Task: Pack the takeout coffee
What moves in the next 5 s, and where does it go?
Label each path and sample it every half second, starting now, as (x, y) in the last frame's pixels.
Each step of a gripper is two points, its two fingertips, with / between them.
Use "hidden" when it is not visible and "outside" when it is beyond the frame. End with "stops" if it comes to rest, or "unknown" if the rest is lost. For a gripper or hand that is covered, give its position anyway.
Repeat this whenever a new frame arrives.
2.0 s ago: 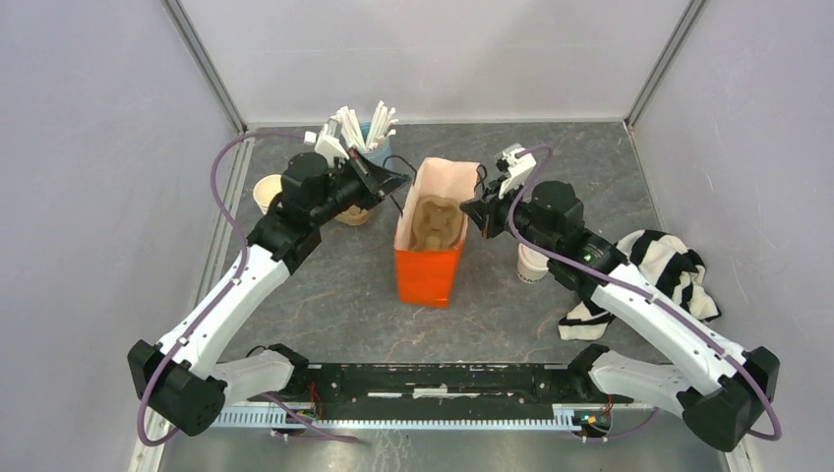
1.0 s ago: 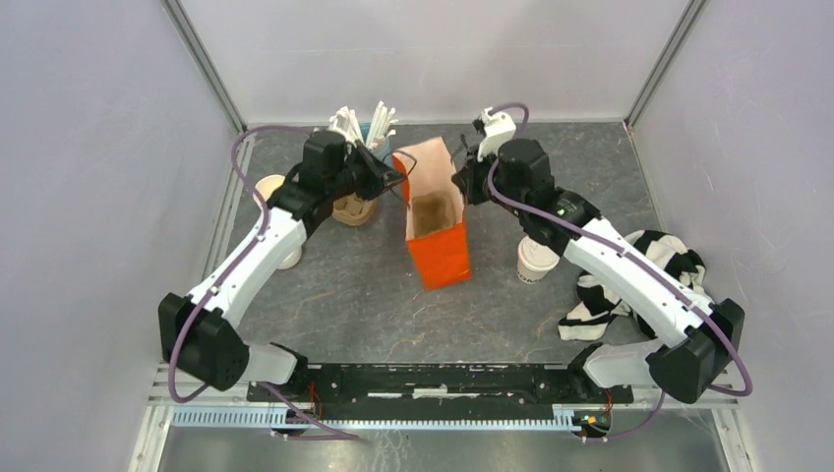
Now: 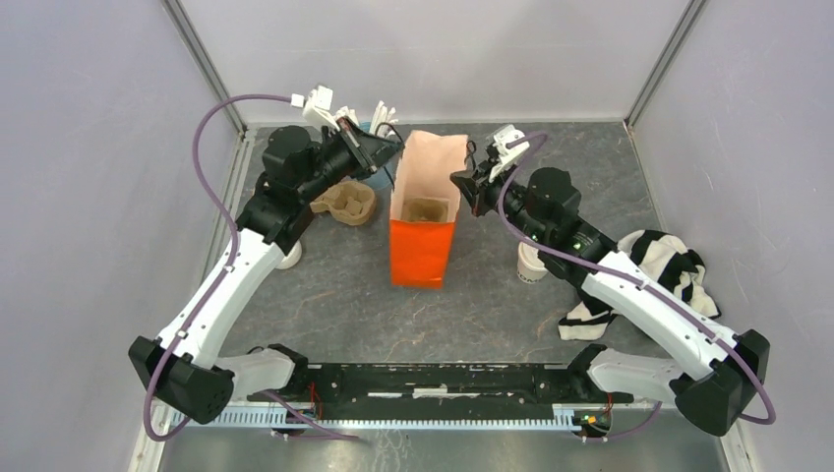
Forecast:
orange paper bag: (426, 210) (422, 222) (418, 233) stops
brown pulp cup carrier: (425, 219) (422, 229) (420, 240) stops
robot's left gripper: (403, 145)/(403, 145) (401, 168)/(401, 168) (394, 172)/(394, 172) (372, 179)/(394, 169) (345, 205)/(373, 186) (353, 220)/(380, 200) (356, 221)/(382, 202) (356, 229)/(385, 208) (359, 239)/(384, 213) (383, 276)/(403, 247) (397, 263)/(407, 246)
robot's right gripper: (452, 175)/(452, 175) (438, 211)/(438, 211) (448, 223)/(480, 198) (538, 184)/(585, 175) (522, 234)/(559, 224) (521, 250)/(557, 239) (523, 253)/(555, 243) (523, 253)/(555, 243) (523, 253)/(552, 243) (520, 249)/(549, 239) (517, 246)/(545, 233)

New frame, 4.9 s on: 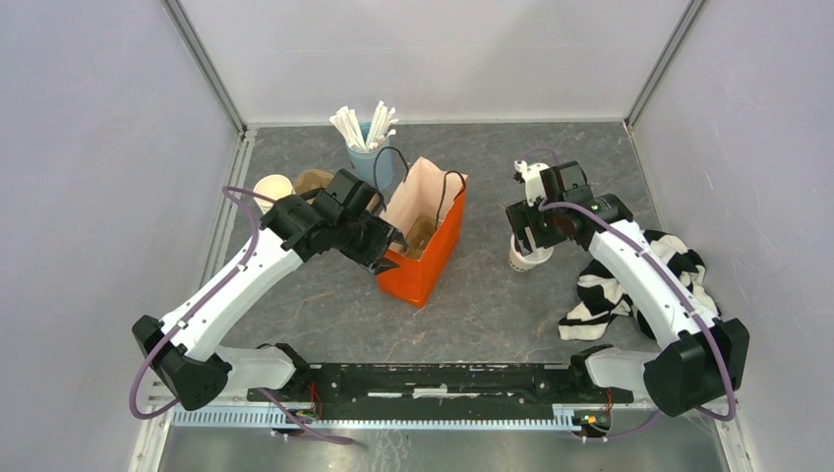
orange paper bag: (418, 233) (421, 232) (429, 219) (448, 224) (454, 229) stops
brown pulp cup carrier: (420, 240) (421, 239) (427, 228) (444, 226) (449, 226) stops
white lidded coffee cup: (528, 250) (520, 230) (527, 198) (528, 212) (513, 235) (513, 236) (514, 231) (507, 234) (499, 237) (479, 235) (463, 233)
robot's left gripper: (397, 263)/(407, 246) (401, 256)/(404, 252) (408, 238)/(408, 238) (416, 232)/(416, 232) (406, 245)/(406, 245) (407, 237)/(407, 237) (407, 239)/(407, 239) (406, 240)/(406, 240) (407, 240)/(407, 240) (409, 238)/(409, 238) (414, 245)/(414, 245)
robot's right gripper: (518, 247)/(546, 234) (511, 229)/(539, 215) (530, 203)/(563, 185) (531, 216)/(561, 188) (509, 261)/(527, 224) (536, 254)/(555, 215) (523, 256)/(531, 215) (514, 261)/(514, 221) (514, 267)/(512, 228) (494, 261)/(491, 223) (474, 259)/(467, 224)

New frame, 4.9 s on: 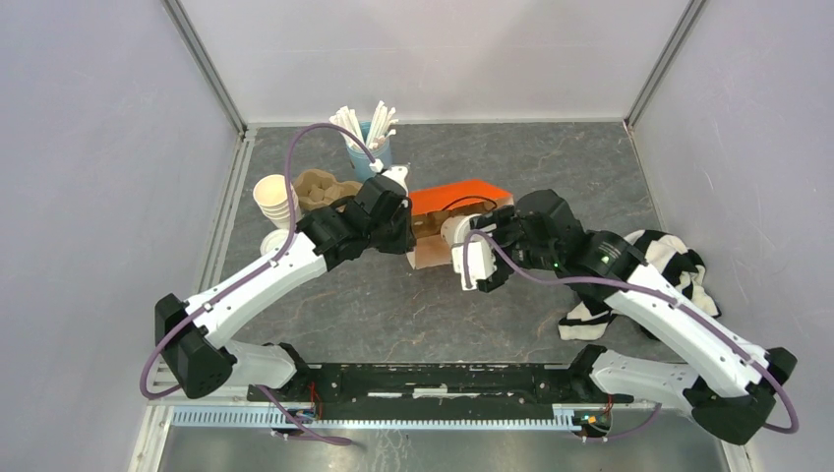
robot's left gripper: (414, 241)/(414, 241) (414, 249)/(414, 249) (413, 253)/(413, 253) (413, 257)/(413, 257) (413, 259)/(413, 259) (413, 260)/(413, 260) (413, 260)/(413, 260) (413, 260)/(413, 260) (413, 260)/(413, 260) (414, 262)/(414, 262) (422, 262)/(422, 262)
robot's right gripper: (478, 258)/(472, 222) (462, 254)/(453, 221) (462, 256)/(451, 225) (465, 249)/(454, 218) (462, 245)/(452, 215) (463, 246)/(453, 216) (462, 240)/(453, 210) (462, 235)/(455, 205) (458, 236)/(452, 207) (454, 236)/(449, 206) (457, 241)/(453, 211)

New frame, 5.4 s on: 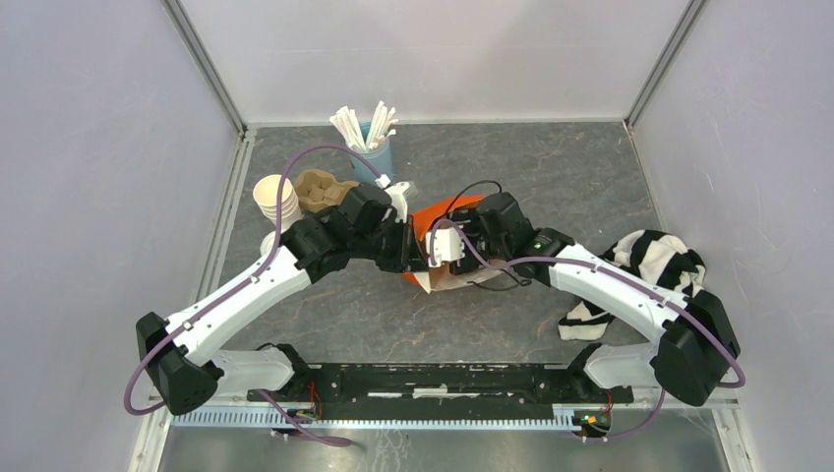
orange paper bag: (453, 243) (452, 244) (442, 241) (426, 233) (417, 224) (416, 219) (422, 225) (428, 232) stops
robot's left gripper: (428, 267)/(428, 267) (430, 272)/(430, 272) (412, 270)/(423, 269) (351, 219)/(380, 219) (335, 198)/(367, 201) (335, 198)/(366, 202) (337, 200)/(368, 203) (351, 203)/(379, 206) (360, 207)/(387, 207) (369, 203)/(397, 201) (367, 198)/(400, 193)
robot's right gripper: (460, 250)/(458, 219) (458, 254)/(455, 222) (450, 251)/(448, 220) (436, 249)/(432, 219) (430, 247)/(426, 217) (423, 241)/(420, 212) (428, 241)/(428, 210) (434, 241)/(438, 204) (435, 224)/(446, 185) (437, 161)/(471, 123) (533, 196)/(582, 178)

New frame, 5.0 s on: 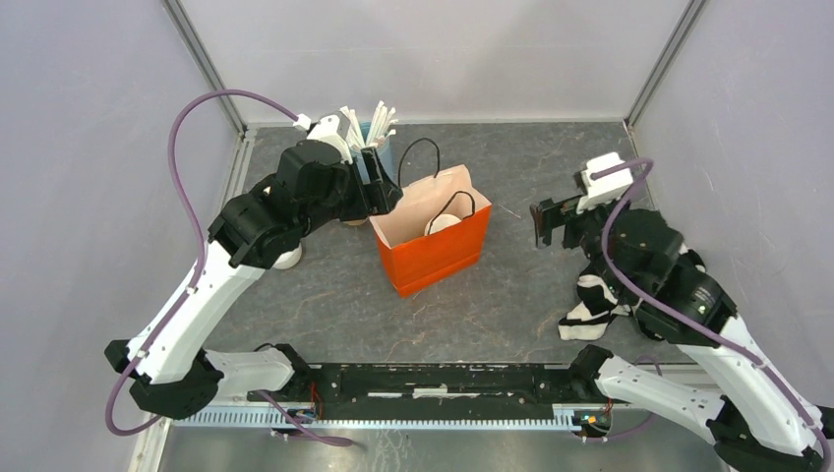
white wrapped straw: (357, 138) (357, 138) (357, 138) (357, 138) (357, 138) (357, 138) (358, 138) (358, 137) (341, 118) (343, 160) (365, 187)
robot's left gripper: (367, 196)/(400, 191) (348, 180)/(377, 167) (345, 157)/(363, 150) (343, 148)/(356, 144) (351, 142)/(359, 139) (352, 142)/(359, 140) (353, 143)/(358, 141) (355, 140)/(355, 140) (322, 101)/(322, 101) (299, 148)/(299, 148) (339, 170)/(339, 170)
robot's right gripper: (530, 203)/(578, 185) (517, 241)/(559, 223) (514, 244)/(554, 224) (510, 243)/(549, 223) (509, 241)/(548, 221) (510, 240)/(548, 219) (511, 238)/(550, 217) (515, 235)/(555, 215) (527, 230)/(570, 212) (528, 234)/(571, 215) (532, 240)/(575, 224)

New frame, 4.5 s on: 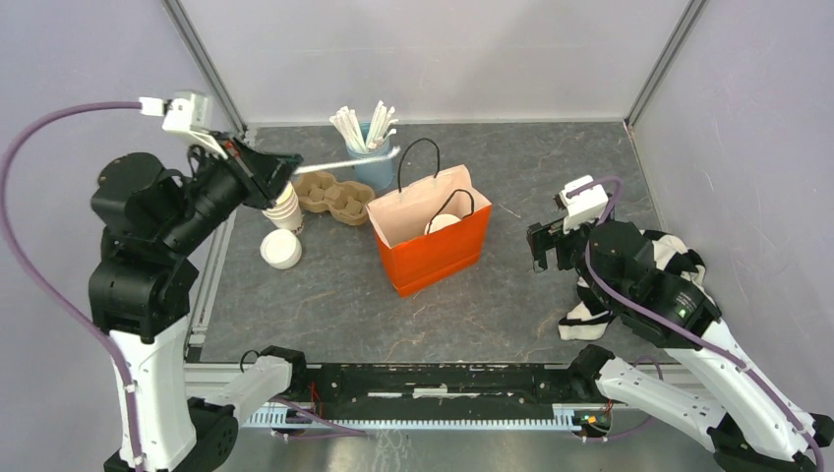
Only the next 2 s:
white wrapped straw: (343, 163) (366, 189) (396, 210) hidden hidden
robot's left gripper: (302, 152)/(302, 152) (339, 170)/(339, 170) (385, 187)/(385, 187) (396, 173)/(432, 185) (350, 147)/(396, 154)
robot's right gripper: (528, 234)/(571, 215) (532, 240)/(576, 224) (530, 245)/(573, 230) (530, 242)/(573, 227) (556, 205)/(605, 193)

